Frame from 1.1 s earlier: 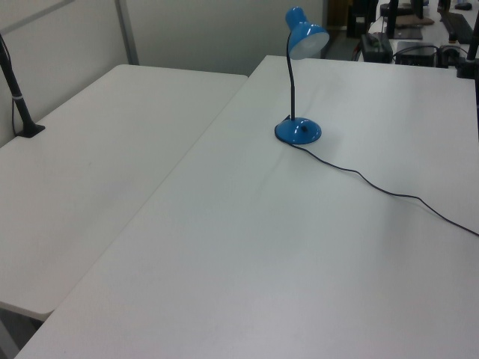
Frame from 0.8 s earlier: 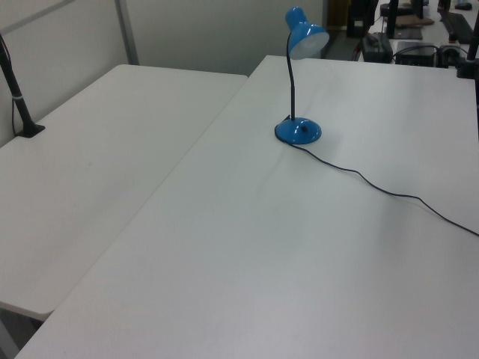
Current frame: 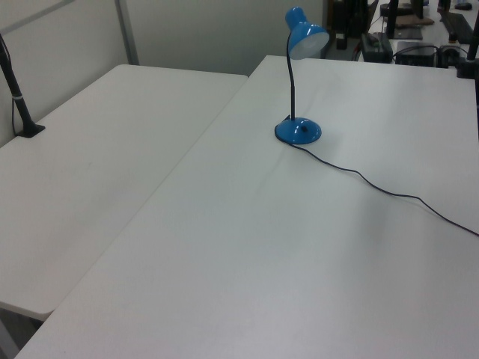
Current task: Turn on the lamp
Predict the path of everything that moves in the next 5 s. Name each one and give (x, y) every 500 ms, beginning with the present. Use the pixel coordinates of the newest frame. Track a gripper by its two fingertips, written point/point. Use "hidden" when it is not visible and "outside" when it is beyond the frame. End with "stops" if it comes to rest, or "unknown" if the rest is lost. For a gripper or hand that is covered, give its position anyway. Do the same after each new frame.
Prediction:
gripper: (356, 37)/(342, 49) (361, 39)/(341, 50) (367, 40)/(349, 49) (362, 61)/(358, 62) (345, 78)/(345, 78) (332, 92)/(332, 92) (323, 111)/(323, 111) (316, 114)/(315, 114) (305, 114)/(305, 114) (303, 121)/(303, 121) (302, 122)/(302, 122)

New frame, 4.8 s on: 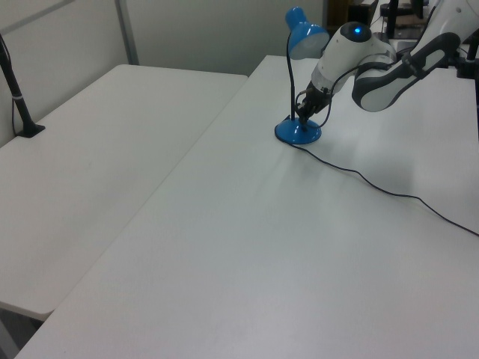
gripper: (302, 122)/(302, 122) (302, 122)/(302, 122) (302, 124)/(302, 124) (302, 124)/(302, 124) (302, 124)/(302, 124) (302, 124)/(301, 125) (302, 124)/(302, 124) (306, 100)/(306, 100) (335, 101)/(335, 102) (367, 83)/(364, 86) (374, 48)/(366, 60)

